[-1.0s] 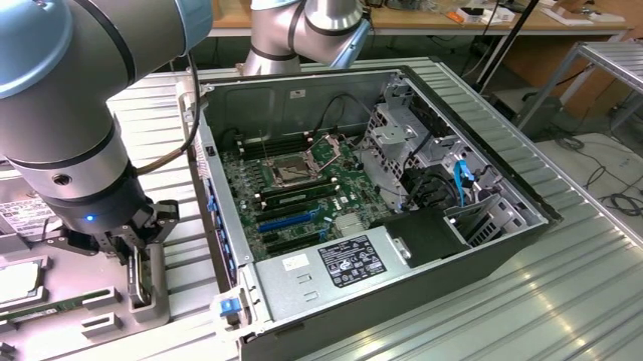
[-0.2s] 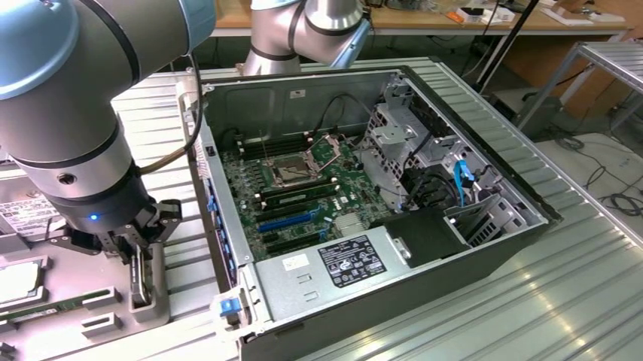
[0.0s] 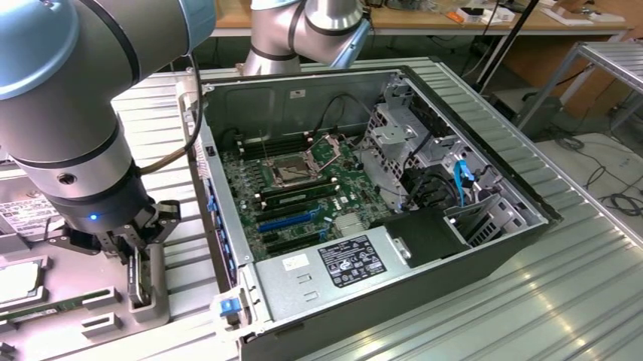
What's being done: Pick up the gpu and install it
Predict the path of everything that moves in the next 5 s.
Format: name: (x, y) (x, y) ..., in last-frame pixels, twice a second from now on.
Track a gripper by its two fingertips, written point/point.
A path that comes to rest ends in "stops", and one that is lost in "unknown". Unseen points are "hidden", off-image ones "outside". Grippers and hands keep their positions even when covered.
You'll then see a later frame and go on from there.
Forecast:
gripper: (146, 254)/(130, 258) (145, 255)/(131, 257) (145, 254)/(131, 257) (145, 253)/(130, 256) (144, 251)/(129, 254) (144, 250)/(129, 253) (143, 249)/(128, 251) (142, 247)/(127, 250) stops

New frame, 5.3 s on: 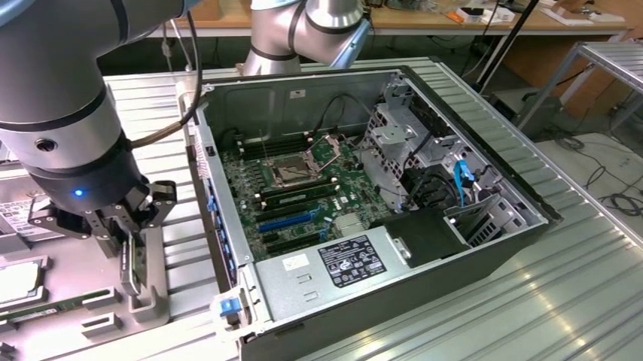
small graphics card: (134, 263) (133, 262) (133, 261) (132, 260) (132, 259) (131, 258) (131, 258) (130, 256) (129, 254) (128, 251) (126, 248)
gripper: (140, 241)/(124, 244) (139, 239)/(123, 242) (138, 238)/(122, 240) (137, 236)/(122, 239) (137, 236)/(122, 239) (137, 236)/(122, 239) (137, 236)/(121, 238) (136, 233)/(120, 236) (135, 231)/(119, 234) (134, 228)/(118, 231) (132, 225)/(116, 227)

